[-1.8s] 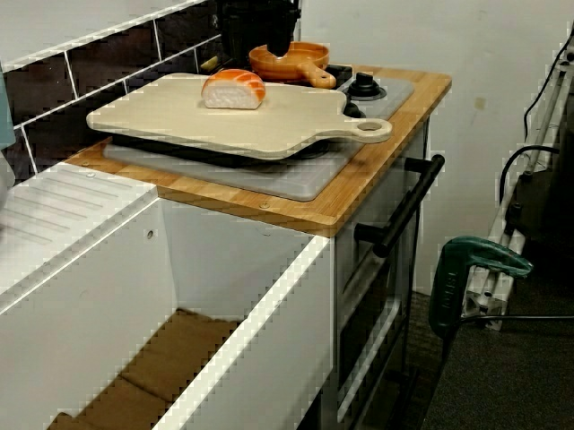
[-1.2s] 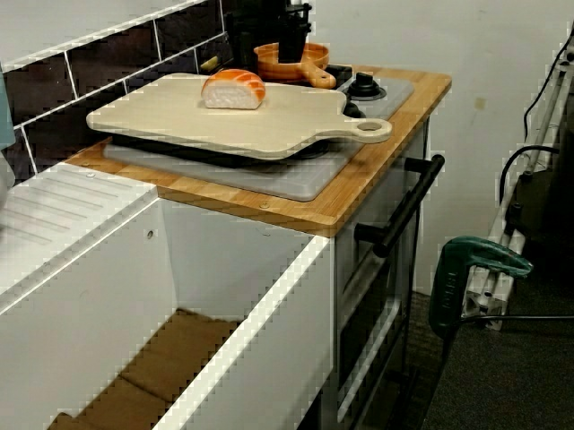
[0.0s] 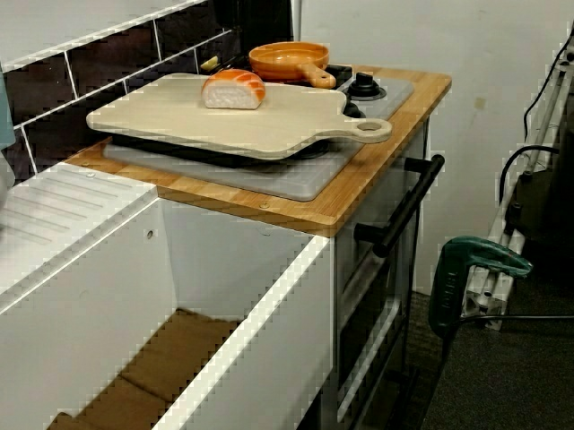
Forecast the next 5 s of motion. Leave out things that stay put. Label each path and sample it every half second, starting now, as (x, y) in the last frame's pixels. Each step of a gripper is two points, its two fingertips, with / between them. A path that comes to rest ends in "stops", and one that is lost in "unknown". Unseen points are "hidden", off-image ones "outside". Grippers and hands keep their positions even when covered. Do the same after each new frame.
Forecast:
salmon sushi toy: (233, 90) (231, 89) (228, 89) (227, 89) (226, 90) (225, 90) (223, 77) (221, 60) (236, 44) (276, 30) (291, 15)
black robot gripper: (226, 30)/(257, 18) (232, 56)/(260, 42) (239, 83)/(263, 66) (241, 99)/(264, 80) (240, 106)/(264, 88) (240, 114)/(264, 95) (235, 102)/(262, 83) (230, 84)/(259, 67) (242, 68)/(272, 52) (279, 55)/(310, 42) (292, 38)/(323, 28)

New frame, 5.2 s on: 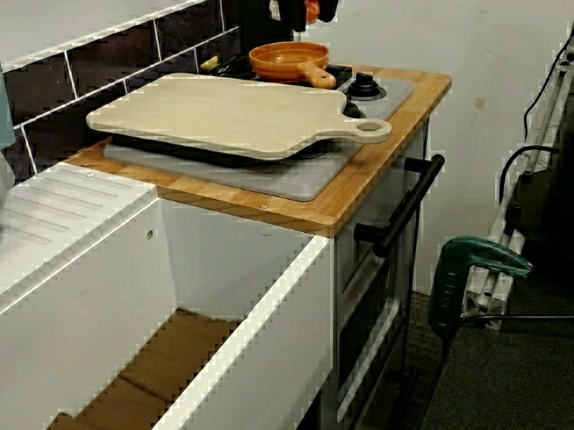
salmon sushi toy: (294, 8) (296, 38) (297, 56) stops
black robot gripper: (295, 31)/(326, 21) (285, 38)/(320, 27) (274, 41)/(313, 30) (269, 37)/(307, 26) (269, 35)/(306, 23) (271, 41)/(307, 28) (273, 47)/(308, 32) (277, 54)/(312, 39) (280, 59)/(314, 44) (279, 61)/(314, 46) (278, 64)/(314, 48)

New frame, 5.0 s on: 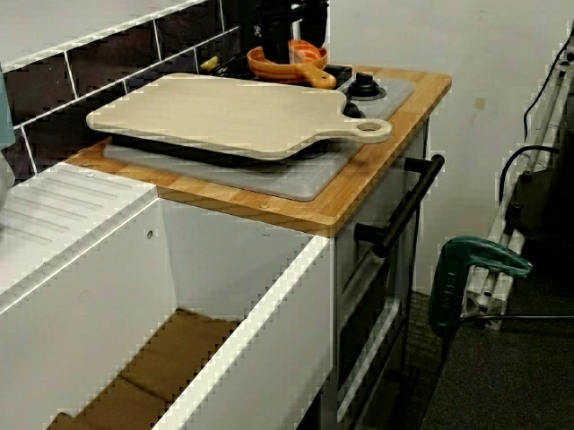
salmon sushi toy: (295, 56) (293, 47) (292, 38) (290, 30) (257, 21) (234, 28) (223, 46) (213, 64) (207, 75) (204, 84) (213, 87)
black robot gripper: (278, 64)/(314, 48) (276, 58)/(311, 44) (274, 52)/(307, 39) (272, 47)/(304, 35) (238, 38)/(273, 28) (215, 45)/(252, 36) (203, 63)/(244, 54) (192, 81)/(235, 72) (184, 91)/(230, 84) (180, 96)/(228, 92) (183, 93)/(235, 87)

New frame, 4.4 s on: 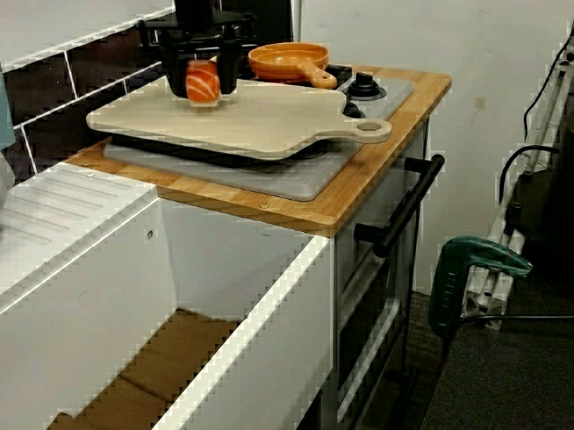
salmon sushi toy: (203, 83) (211, 86) (220, 89) (224, 90) stops
black robot gripper: (179, 97)/(227, 93) (182, 94)/(234, 88) (185, 91)/(241, 83) (200, 77)/(257, 68) (225, 56)/(278, 47) (246, 38)/(297, 28) (259, 38)/(308, 27) (276, 48)/(322, 36) (275, 58)/(322, 46) (248, 67)/(298, 57) (222, 77)/(274, 67)

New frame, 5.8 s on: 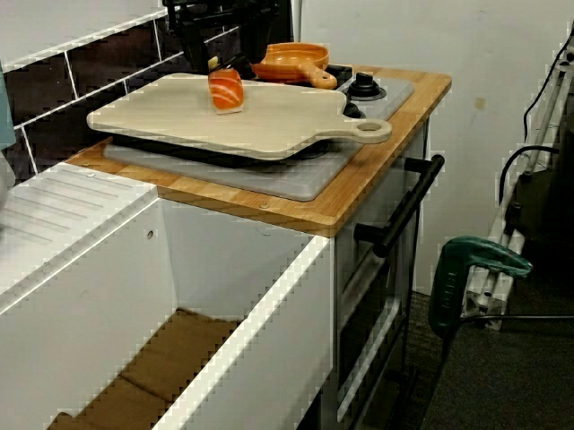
salmon sushi toy: (226, 90) (226, 90) (231, 89) (237, 86) (245, 72) (264, 49) (288, 32) (290, 27) (289, 32) (284, 52) (281, 56)
black robot gripper: (200, 73)/(255, 64) (193, 85)/(247, 76) (200, 90)/(250, 82) (211, 95)/(256, 86) (224, 85)/(264, 75) (243, 62)/(282, 53) (265, 45)/(304, 38) (267, 40)/(306, 33) (266, 38)/(307, 31) (260, 42)/(308, 34) (279, 49)/(326, 40)

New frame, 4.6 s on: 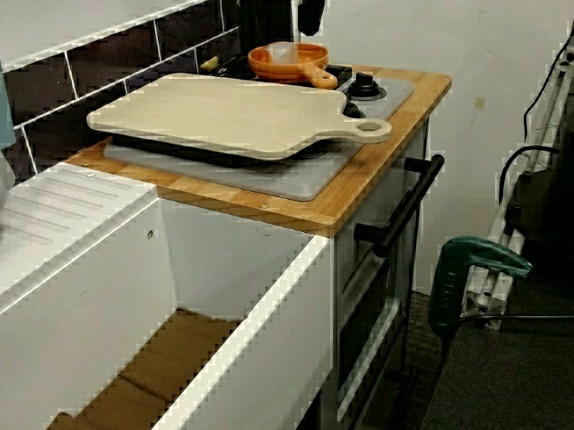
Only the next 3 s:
black robot gripper: (258, 43)/(309, 35) (285, 50)/(330, 42) (300, 58)/(343, 50) (300, 67)/(342, 59) (300, 75)/(341, 69) (304, 82)/(340, 75) (307, 88)/(339, 80)

